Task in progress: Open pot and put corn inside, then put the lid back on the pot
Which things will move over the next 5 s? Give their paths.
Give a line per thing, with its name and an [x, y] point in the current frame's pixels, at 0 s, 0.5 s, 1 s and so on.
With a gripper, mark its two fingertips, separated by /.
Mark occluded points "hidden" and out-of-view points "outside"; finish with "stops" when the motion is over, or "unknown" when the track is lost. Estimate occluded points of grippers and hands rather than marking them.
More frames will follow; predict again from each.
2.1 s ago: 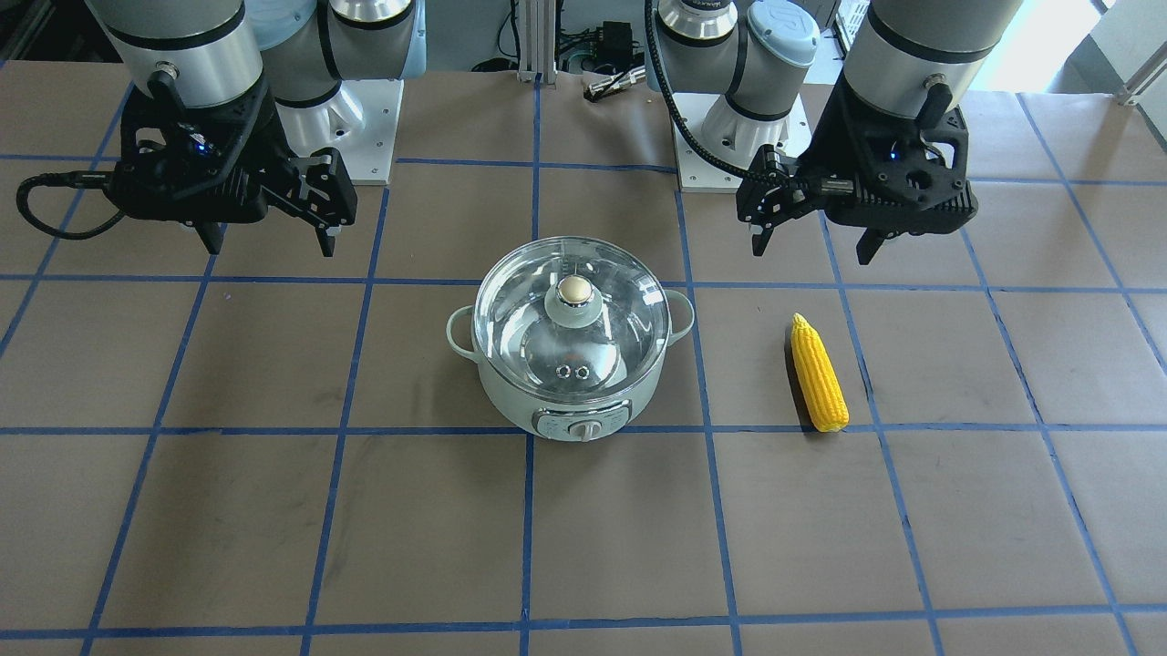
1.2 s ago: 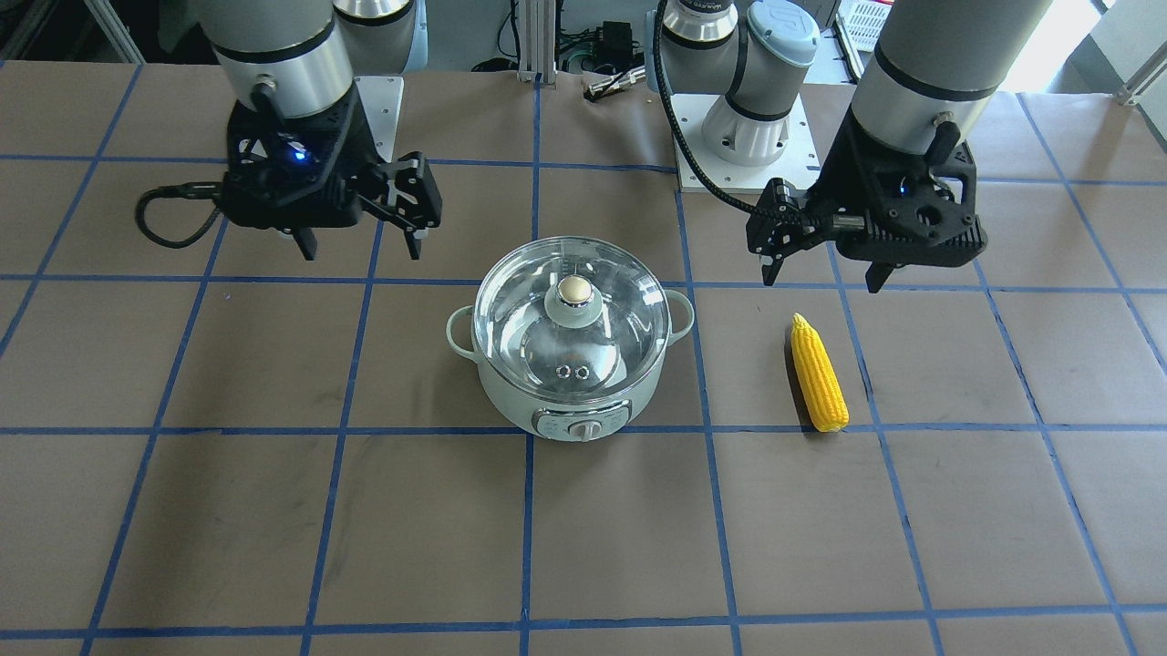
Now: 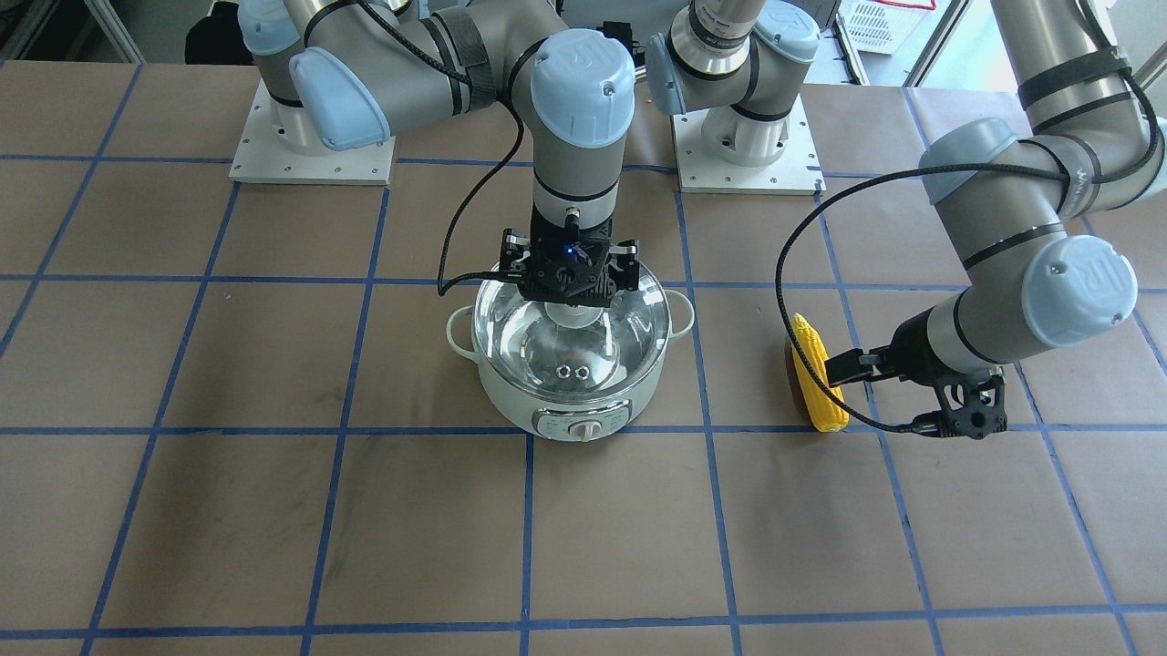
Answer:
glass pot lid with knob: [573, 313] [572, 313] [561, 316] [549, 318] [509, 312] [441, 296] [411, 285] [381, 274] [377, 279] [376, 284] [375, 290]
yellow corn cob: [819, 374] [819, 373] [822, 371] [826, 368] [840, 354] [822, 324] [717, 303] [612, 282] [593, 301] [578, 322] [563, 343]
robot's left gripper: [898, 372]/[834, 379] [867, 383]/[808, 388] [853, 387]/[797, 391] [839, 401]/[810, 404] [859, 377]/[829, 381] [872, 355]/[844, 357] [731, 327]/[701, 326] [629, 304]/[600, 303] [599, 334]/[571, 333] [596, 342]/[561, 341] [625, 327]/[554, 327]
robot's right gripper: [602, 307]/[529, 298] [603, 305]/[533, 297] [596, 304]/[549, 300] [595, 300]/[554, 297] [520, 296]/[475, 295] [468, 269]/[421, 269] [422, 251]/[373, 249] [397, 245]/[348, 242] [394, 255]/[344, 255] [393, 264]/[344, 264] [389, 264]/[341, 264]

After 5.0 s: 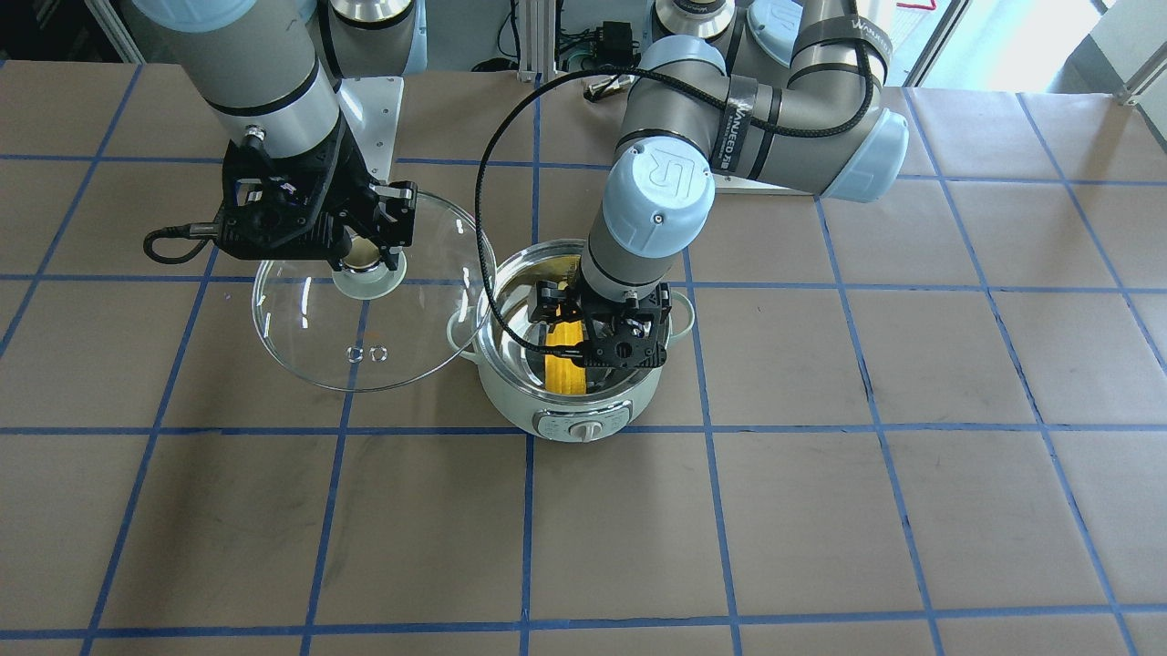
glass pot lid with knob: [374, 290] [412, 294] [453, 299] [528, 303] [576, 308] [576, 313] stops
robot's left gripper: [623, 328]/[554, 328] [689, 347]/[609, 343] [829, 363]/[741, 362] [870, 315]/[775, 315] [869, 295]/[774, 295] [866, 293]/[771, 293] [863, 294]/[769, 293] [855, 293]/[763, 293] stops
robot's right gripper: [389, 264]/[341, 264] [399, 266]/[352, 263] [470, 277]/[425, 271] [575, 279]/[532, 277] [596, 286]/[555, 284] [595, 293]/[555, 290] [597, 301]/[558, 299] stops

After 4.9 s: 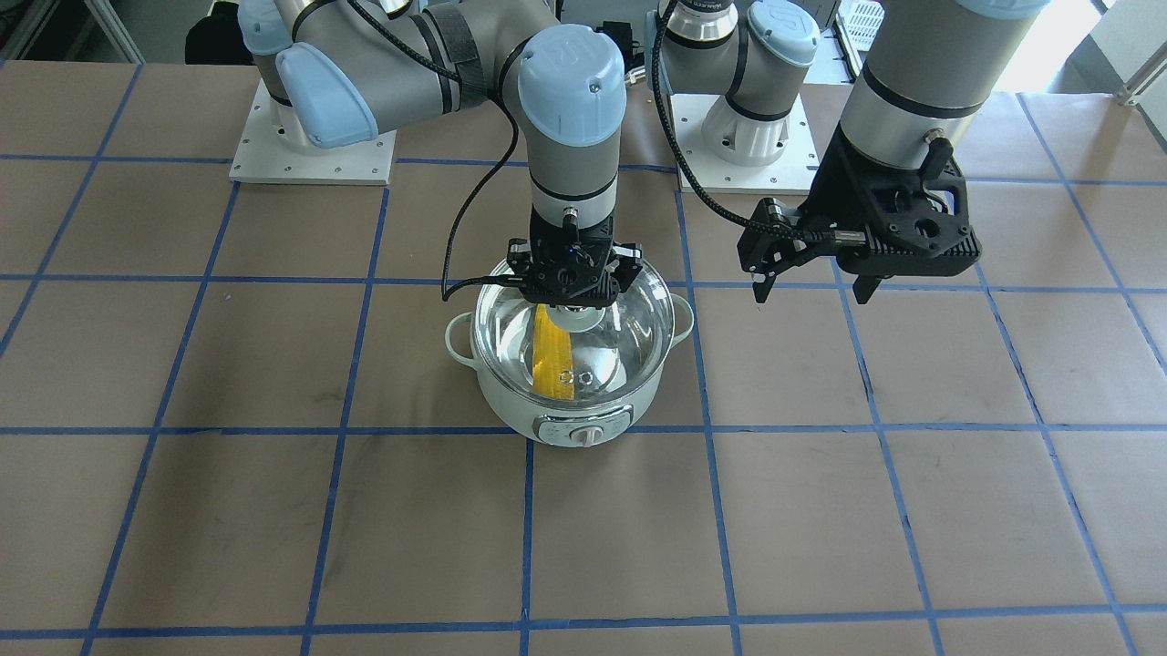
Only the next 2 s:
robot's right gripper: [594, 308]/[554, 305] [601, 308]/[546, 304] [576, 316]/[495, 315] [416, 263]/[319, 262] [358, 246]/[255, 243]

